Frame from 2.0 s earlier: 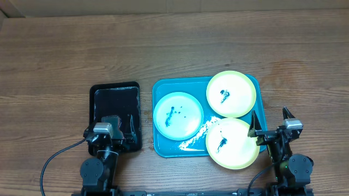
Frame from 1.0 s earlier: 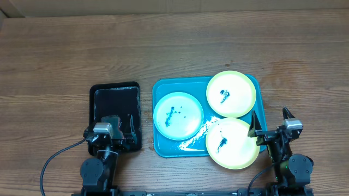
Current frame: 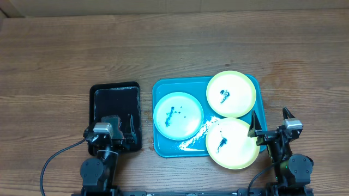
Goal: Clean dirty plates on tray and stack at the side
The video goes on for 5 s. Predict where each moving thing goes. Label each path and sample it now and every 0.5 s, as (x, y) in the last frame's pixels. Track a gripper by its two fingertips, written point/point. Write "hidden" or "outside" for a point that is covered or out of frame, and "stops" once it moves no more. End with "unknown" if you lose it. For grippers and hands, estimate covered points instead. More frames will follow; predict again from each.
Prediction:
robot's left gripper: (101, 115)/(129, 115) (101, 115)/(129, 115) (101, 115)/(129, 115) (105, 111)/(133, 114) (110, 90)/(137, 90) (118, 87)/(143, 81) (118, 99)/(143, 91) (102, 115)/(127, 101) (107, 132)/(122, 121) (109, 133)/(121, 124) (108, 131)/(114, 126)
robot's right gripper: (253, 111)/(282, 108) (251, 111)/(279, 106) (245, 116)/(273, 103) (234, 99)/(256, 90) (221, 91)/(240, 94) (207, 111)/(228, 109) (212, 109)/(236, 110) (213, 113)/(237, 115) (214, 116)/(238, 118) stops

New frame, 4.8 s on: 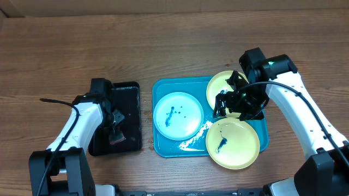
light blue plate: (178, 116) (178, 116) (178, 116) (178, 116) (178, 116) (178, 116) (178, 116) (178, 116) (179, 113) (182, 113) (186, 117)
green and pink sponge: (114, 130) (114, 130) (115, 127) (116, 122) (119, 118) (123, 114) (126, 112) (130, 111) (144, 109) (160, 111) (173, 117)
robot's left gripper: (109, 131)/(114, 126) (109, 130)/(113, 127) (112, 131)/(112, 131) (113, 125)/(113, 124) (124, 108)/(124, 108) (122, 107)/(122, 107) (124, 110)/(124, 110) (129, 109)/(130, 109) (141, 106)/(141, 106) (161, 110)/(161, 110) (175, 114)/(175, 114)
robot's right gripper: (214, 117)/(239, 119) (214, 117)/(239, 119) (214, 117)/(239, 119) (210, 109)/(233, 111) (202, 107)/(221, 108) (195, 116)/(209, 116) (194, 113)/(205, 114) (197, 111)/(203, 112) (201, 114)/(201, 114) (210, 118)/(210, 118) (208, 119)/(209, 119)

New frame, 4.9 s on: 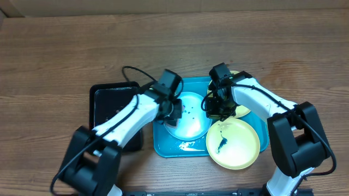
light blue plate: (187, 116) (184, 120) (181, 124) (180, 124) (182, 122) (183, 121) (181, 120) (181, 120) (184, 119) (187, 117) (188, 117)
green and pink sponge: (172, 117) (178, 118) (184, 119) (174, 120) (181, 123) (185, 125) (178, 123) (169, 121) (178, 121) (186, 120) (176, 115)
robot's left gripper: (174, 114)/(174, 114) (183, 109)/(184, 109) (187, 117)/(187, 117) (163, 117)/(163, 117) (176, 119)/(176, 119) (189, 122)/(189, 122) (172, 122)/(172, 122) (156, 118)/(156, 118) (173, 115)/(173, 115) (192, 117)/(193, 117) (182, 108)/(182, 108)
robot's right gripper: (210, 118)/(210, 118) (207, 120)/(207, 120) (206, 122)/(206, 122) (204, 122)/(204, 122) (207, 120)/(207, 120) (207, 120)/(208, 120) (206, 120)/(206, 120) (205, 121)/(205, 121) (212, 119)/(212, 119) stops

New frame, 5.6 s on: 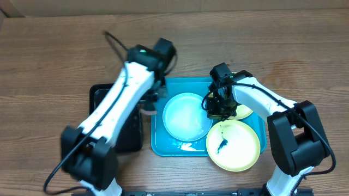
light blue plate: (188, 117) (186, 116) (185, 113) (184, 105) (185, 100) (176, 97) (158, 96) (138, 101) (120, 112) (111, 103) (107, 89)
green and pink sponge: (149, 104) (139, 115) (132, 121) (121, 120) (112, 115) (108, 110) (93, 111) (79, 113) (79, 114) (76, 110) (71, 105)
robot's left gripper: (145, 99)/(145, 99) (126, 114)/(126, 114) (130, 118)/(130, 118) (117, 118)/(117, 118) (108, 106)/(108, 106) (105, 108)/(105, 108) (80, 105)/(80, 105) (75, 109)/(75, 109) (76, 110)/(76, 110) (74, 107)/(74, 107) (66, 99)/(66, 99)
robot's right gripper: (211, 118)/(211, 118) (209, 116)/(210, 116) (209, 110)/(209, 110) (208, 98)/(208, 98) (209, 90)/(209, 90) (201, 85)/(202, 85) (180, 91)/(180, 91) (165, 89)/(165, 89) (142, 98)/(142, 98) (135, 87)/(135, 86) (134, 76)/(135, 76)

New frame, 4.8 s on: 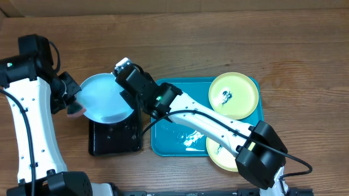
light blue plate: (106, 99) (112, 82) (114, 78) (118, 82) (136, 91) (173, 68) (235, 56) (287, 67) (296, 78) stops
green and pink sponge: (75, 107) (66, 97) (63, 92) (64, 91) (64, 91) (71, 85) (97, 91) (112, 102) (112, 102) (110, 102) (117, 119)
robot's left gripper: (70, 102)/(70, 102) (59, 90)/(59, 90) (58, 85)/(58, 85) (58, 85)/(58, 84) (58, 85)/(58, 85) (66, 79)/(66, 79) (106, 88)/(106, 88) (110, 98)/(111, 98) (110, 98)/(110, 98) (107, 97)/(107, 97) (117, 115)/(117, 114)
robot's right gripper: (132, 84)/(132, 83) (140, 70)/(140, 70) (137, 73)/(138, 73) (140, 74)/(140, 74) (158, 82)/(158, 82) (199, 67)/(199, 67) (282, 59)/(282, 59) (306, 83)/(306, 83) (309, 95)/(311, 99) (321, 55)/(330, 65) (252, 48)/(264, 51)

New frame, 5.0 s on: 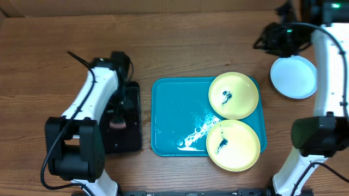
yellow plate: (233, 96) (233, 96) (233, 96) (233, 96) (233, 96) (233, 96) (233, 96) (233, 96) (233, 96) (228, 97) (223, 98)
green and pink sponge: (117, 119) (135, 120) (135, 116) (139, 114) (144, 112) (145, 110) (145, 112) (134, 113) (131, 105) stops
black water tray: (115, 118) (115, 118) (115, 118) (119, 117) (123, 116) stops
robot's left gripper: (117, 115)/(117, 114) (134, 116)/(135, 116) (136, 112)/(136, 112) (140, 110)/(140, 110) (145, 108)/(146, 108) (148, 105)/(148, 105) (145, 108)/(145, 108) (134, 108)/(134, 108) (130, 99)/(130, 99) stops
robot's right gripper: (252, 48)/(264, 51) (244, 50)/(258, 54) (244, 53)/(258, 57) (244, 54)/(258, 58) (244, 55)/(258, 59) (244, 55)/(259, 60) (244, 55)/(259, 60) (243, 64)/(257, 69) (243, 95)/(256, 100) (246, 94)/(258, 99) (247, 97)/(257, 100)

